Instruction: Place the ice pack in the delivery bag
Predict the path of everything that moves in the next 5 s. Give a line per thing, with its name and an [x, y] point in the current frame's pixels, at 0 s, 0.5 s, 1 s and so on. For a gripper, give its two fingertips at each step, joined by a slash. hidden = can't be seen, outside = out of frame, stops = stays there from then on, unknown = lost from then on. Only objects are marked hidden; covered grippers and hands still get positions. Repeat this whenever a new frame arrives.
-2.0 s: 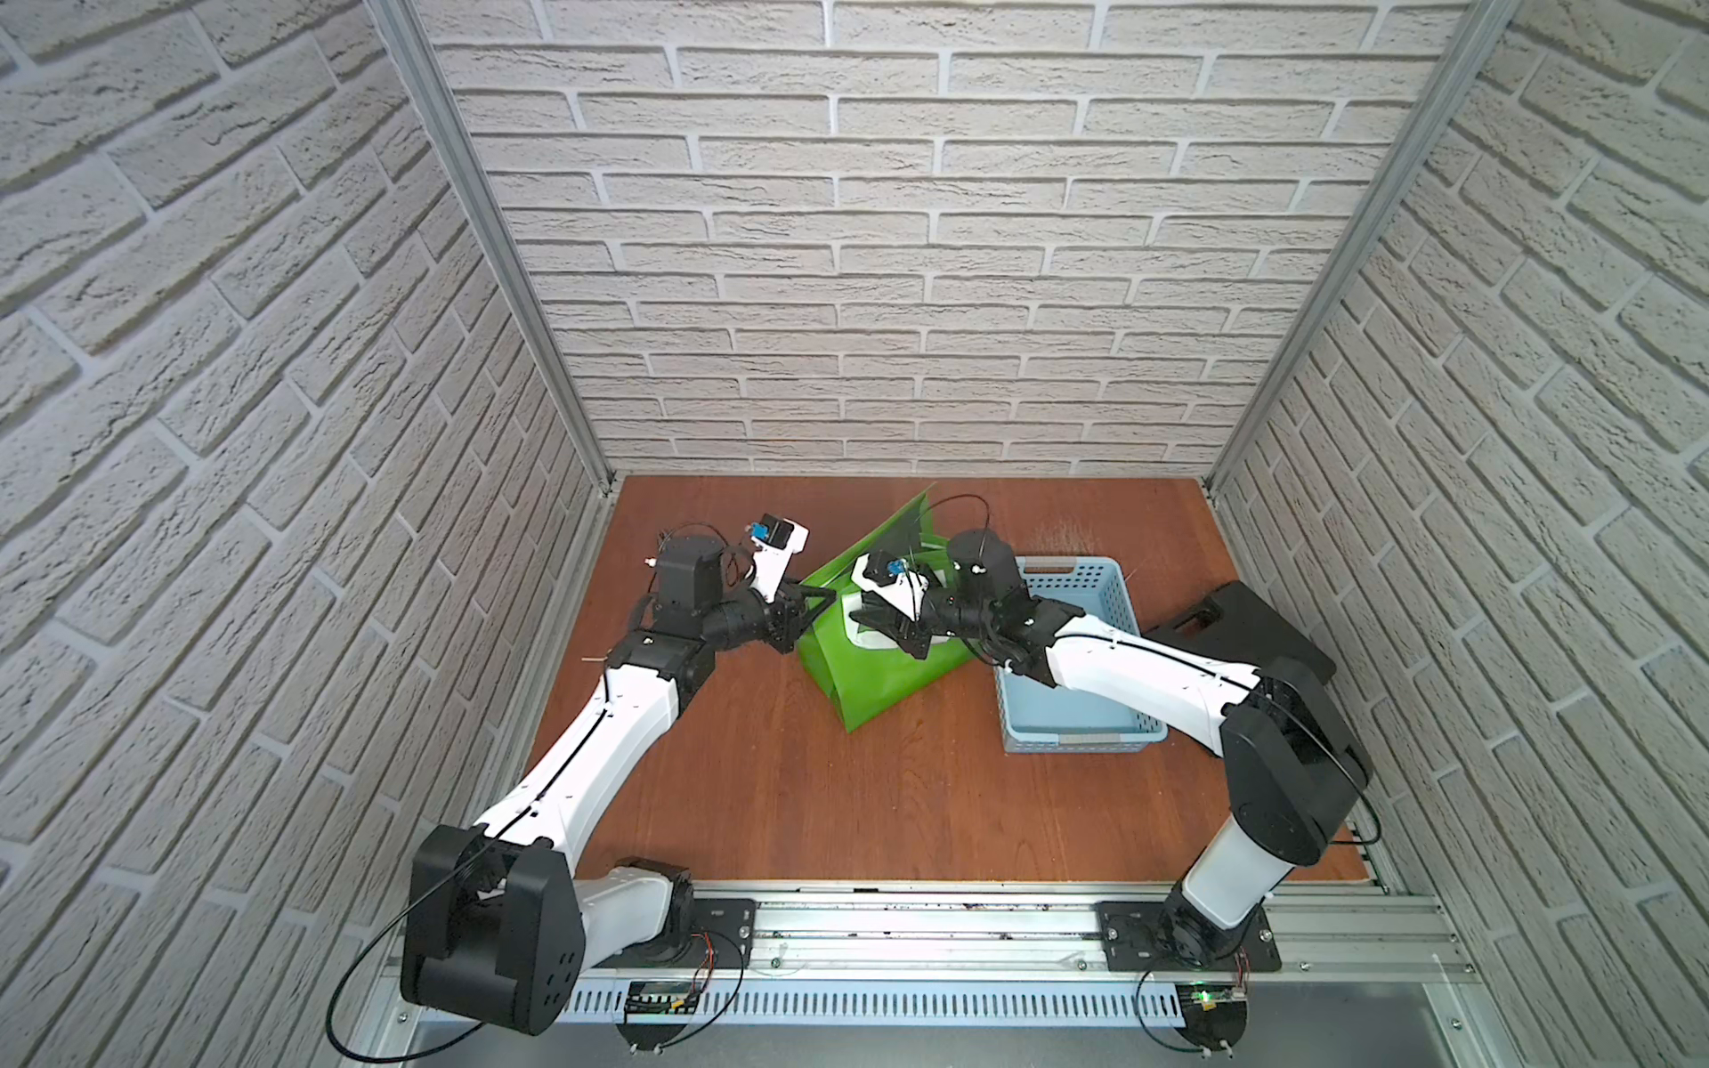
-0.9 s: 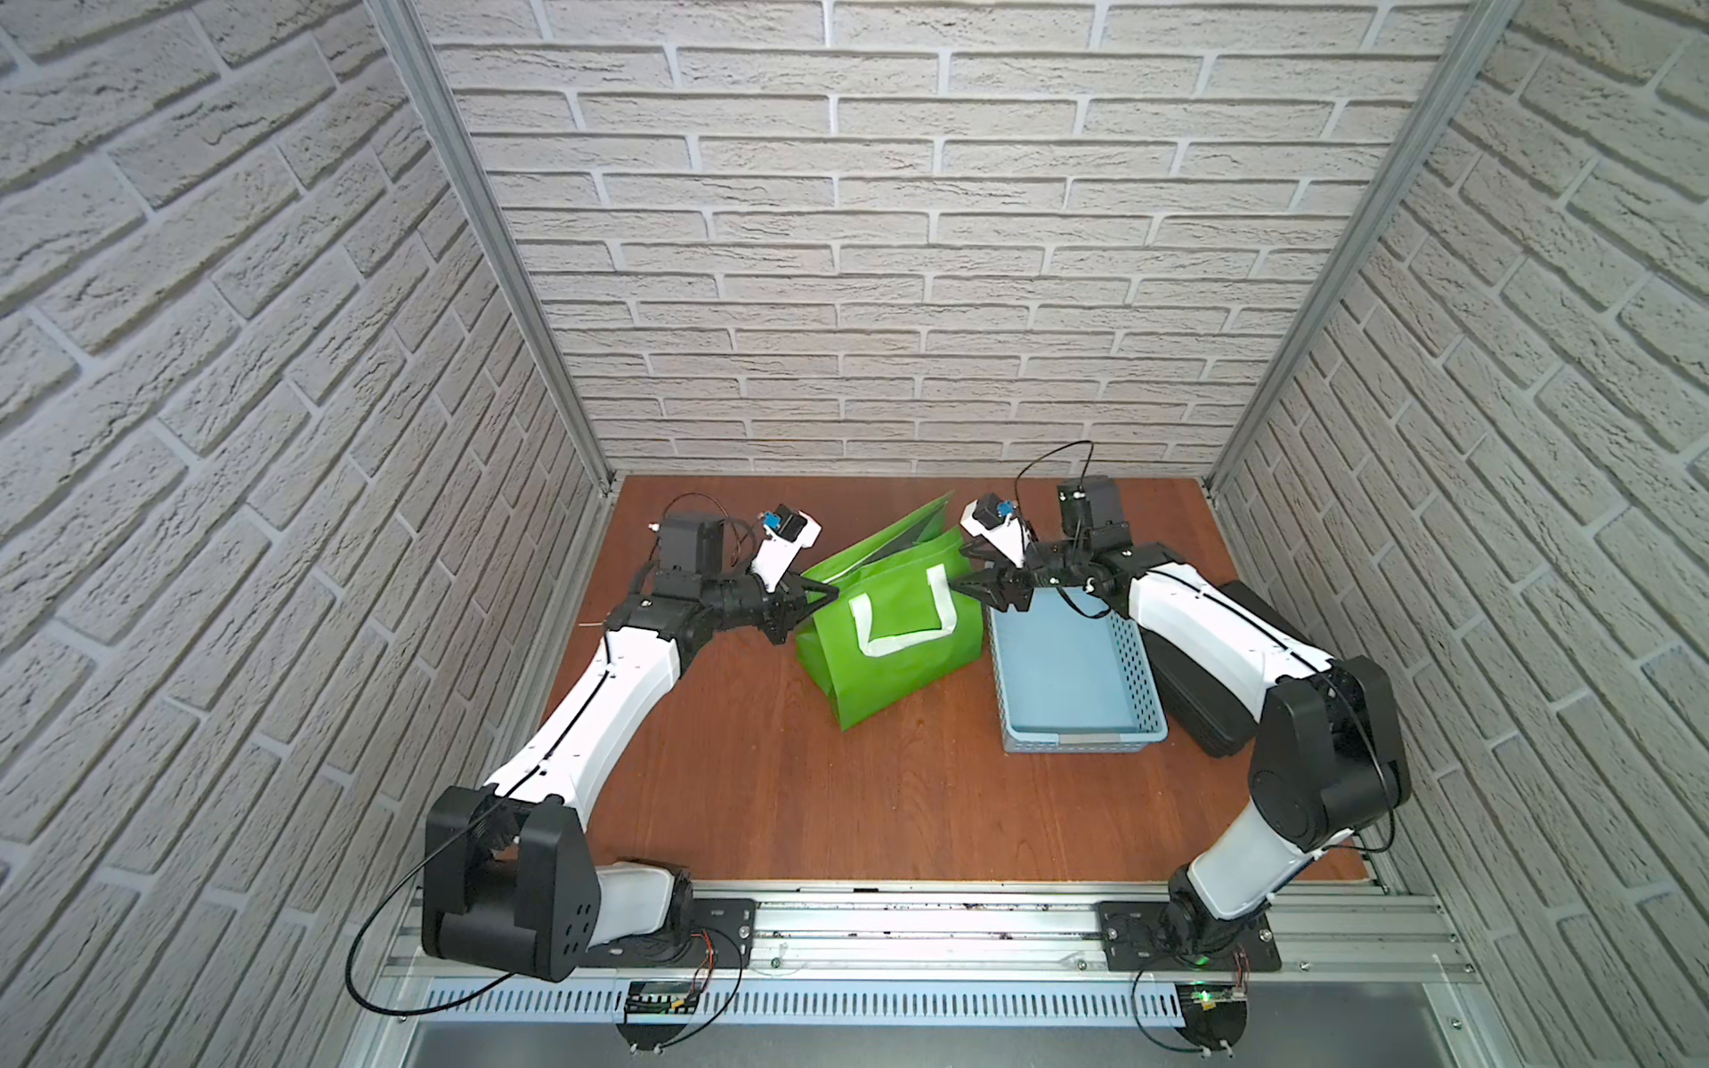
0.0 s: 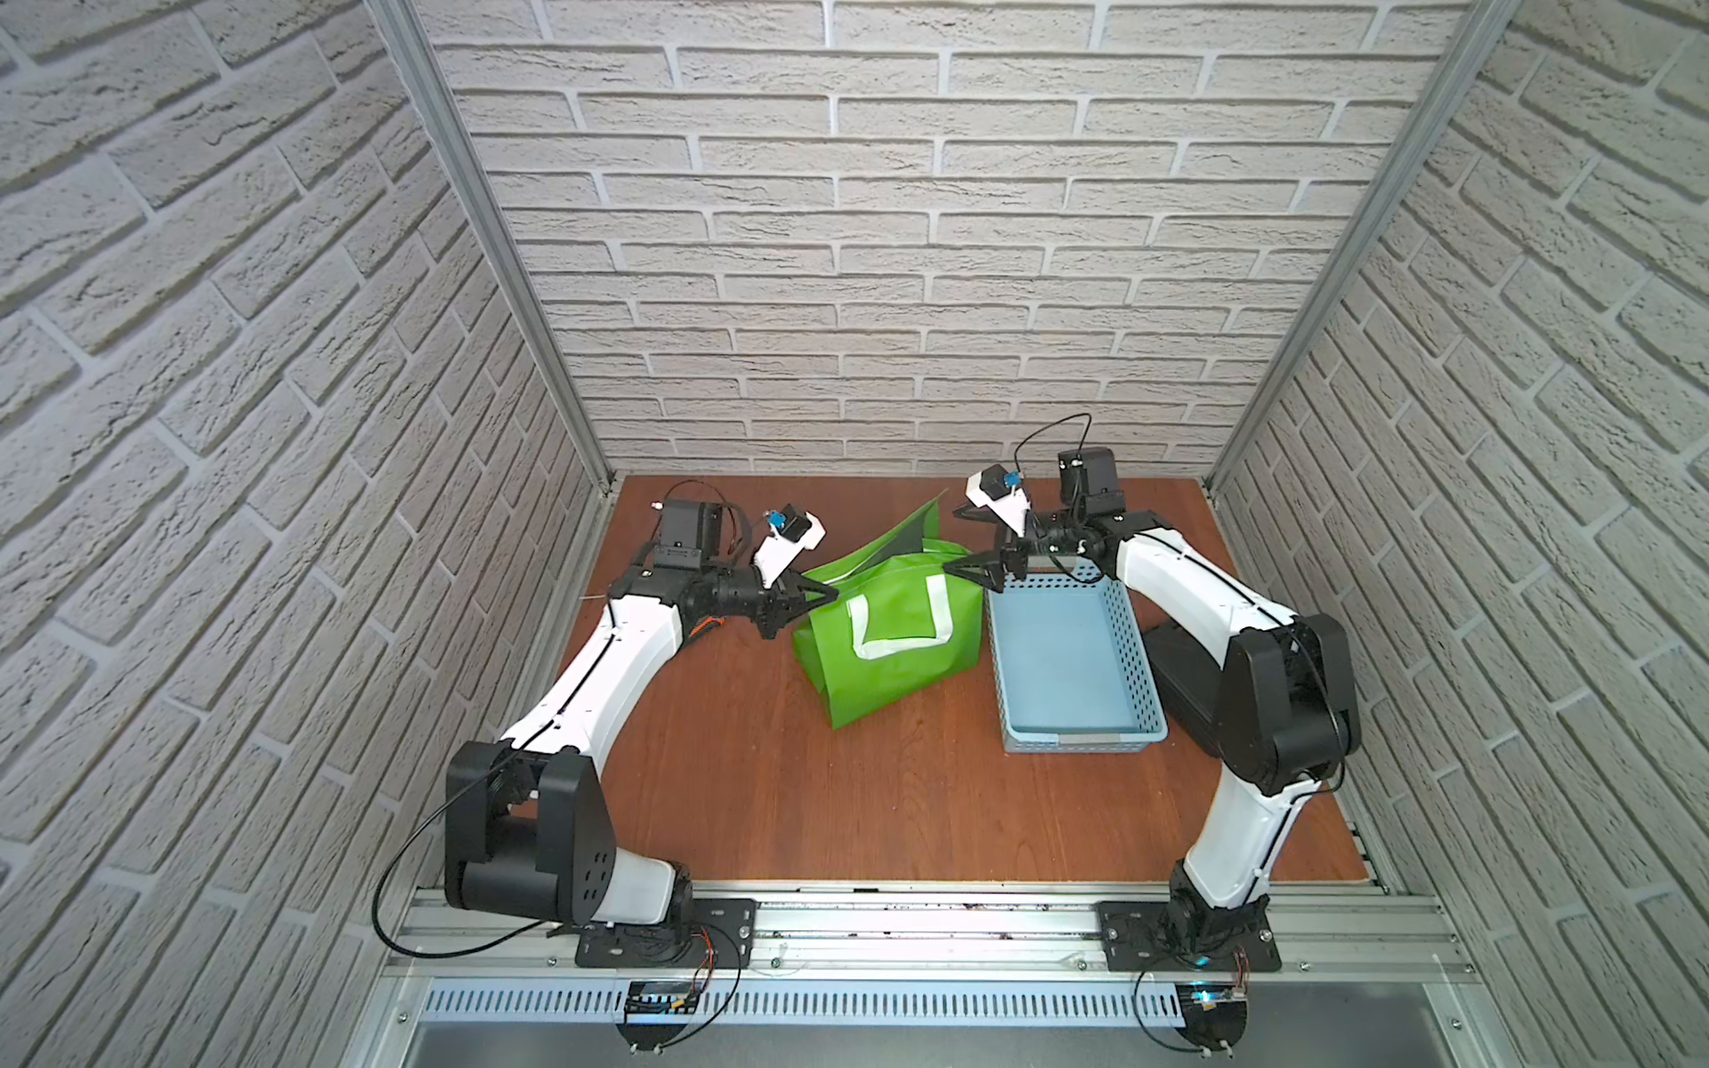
robot's left gripper: [836, 593]/[837, 596] [838, 590]/[840, 592] [828, 586]/[829, 588] [821, 586]/[822, 588] [796, 552]/[819, 578] [845, 472]/[878, 502] [882, 511]/[905, 547] [898, 519]/[919, 557] stops
robot's right gripper: [946, 566]/[956, 515] [934, 555]/[939, 506] [934, 579]/[934, 551] [946, 580]/[946, 578] [947, 579]/[947, 576] [948, 576]/[948, 574] [948, 575]/[948, 572] [948, 576]/[948, 570] [961, 601]/[964, 563] [954, 580]/[959, 539] [943, 575]/[945, 561]

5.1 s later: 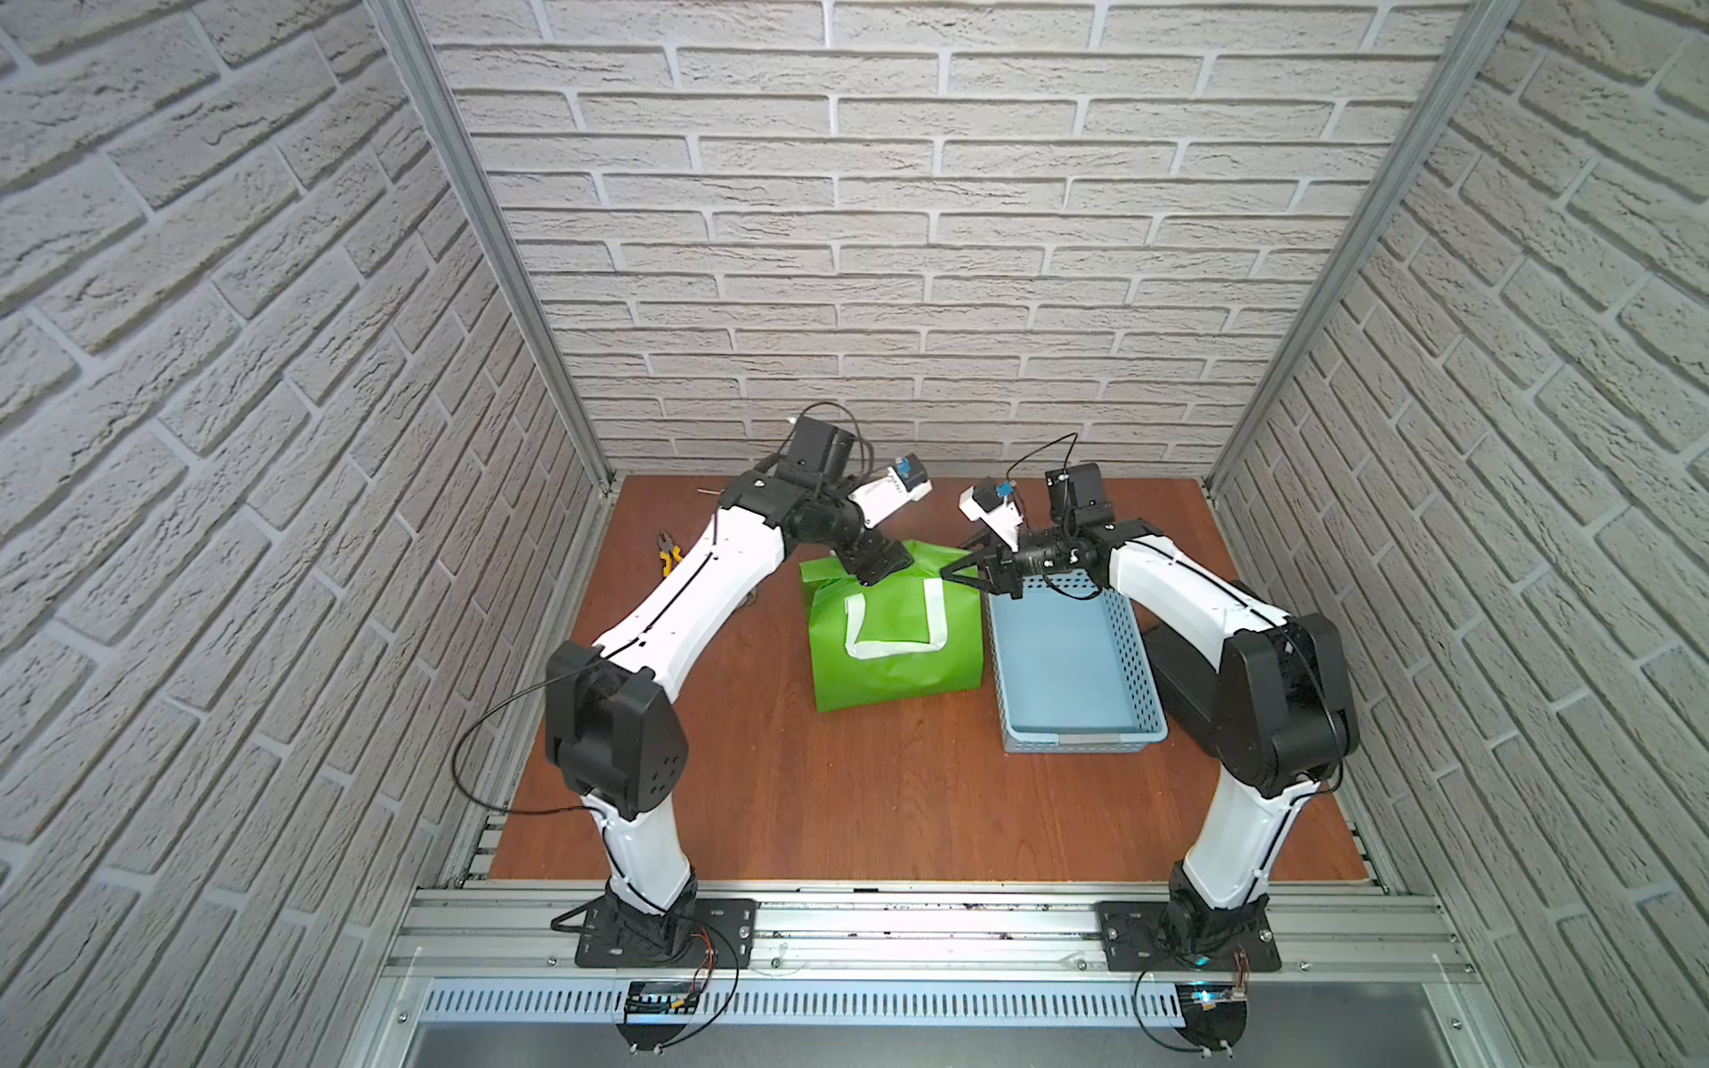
robot's left gripper: [881, 515]/[910, 561] [782, 540]/[821, 583] [796, 559]/[827, 599] [816, 580]/[820, 585] [816, 583]/[817, 586] [779, 567]/[802, 593] [806, 539]/[833, 564] [829, 567]/[834, 574] [843, 579]/[844, 582] stops
robot's right gripper: [943, 574]/[945, 562] [943, 574]/[945, 562] [943, 574]/[945, 562] [945, 572]/[947, 561] [948, 567]/[948, 565] [950, 567]/[950, 565] [950, 566]/[950, 564] [951, 566]/[952, 563] [962, 548]/[969, 513] [904, 589]/[904, 548] [894, 587]/[894, 584]

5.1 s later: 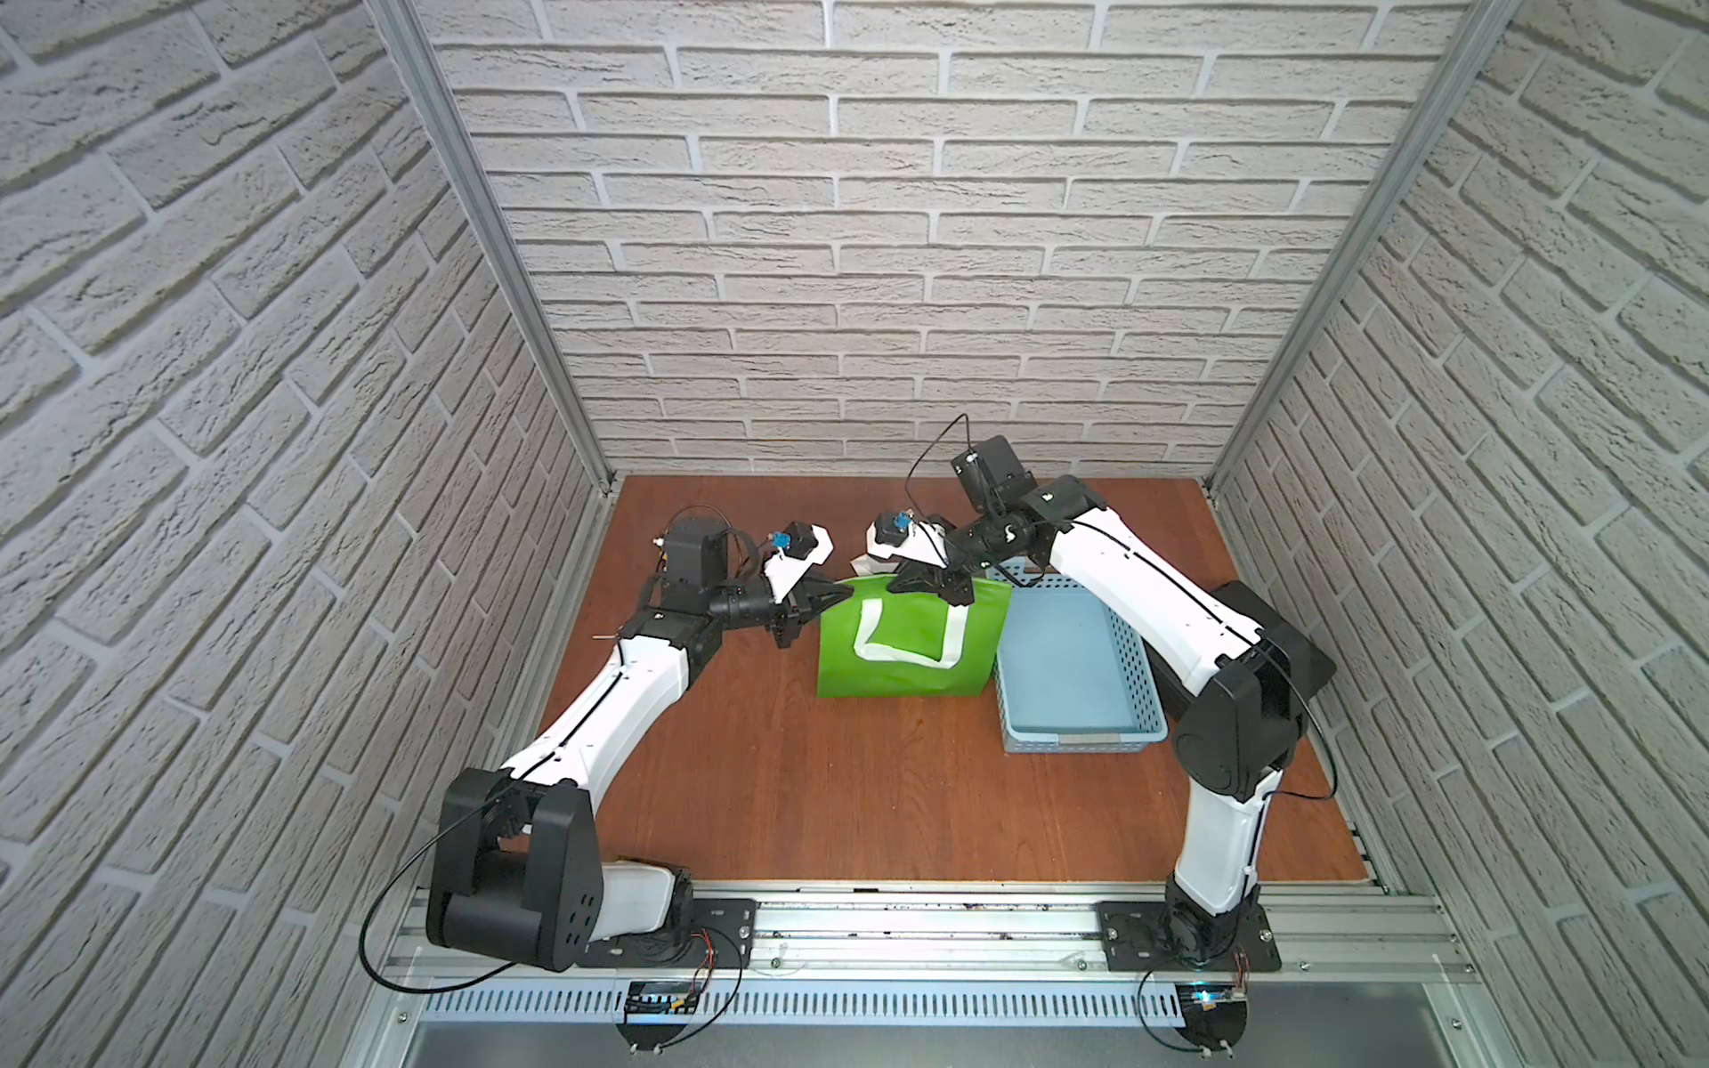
green delivery bag with white handle: [911, 638] [894, 635] [885, 625] [875, 614] [858, 572] [832, 506] stops
robot's left gripper: [848, 587]/[850, 591] [831, 585]/[832, 588] [824, 587]/[826, 591] [816, 580]/[818, 583] [803, 503]/[806, 506] [781, 459]/[808, 475] [696, 490]/[760, 509] [631, 637]/[703, 628] [609, 681]/[681, 663] [621, 685]/[690, 673] [654, 639]/[717, 640]
robot's right gripper: [895, 588]/[894, 583] [932, 593]/[932, 580] [946, 589]/[946, 585] [974, 594]/[984, 553] [1044, 559]/[1087, 516] [1081, 596]/[1139, 567] [1129, 610]/[1201, 613] [1113, 627]/[1177, 636] [1094, 614]/[1154, 614] stops

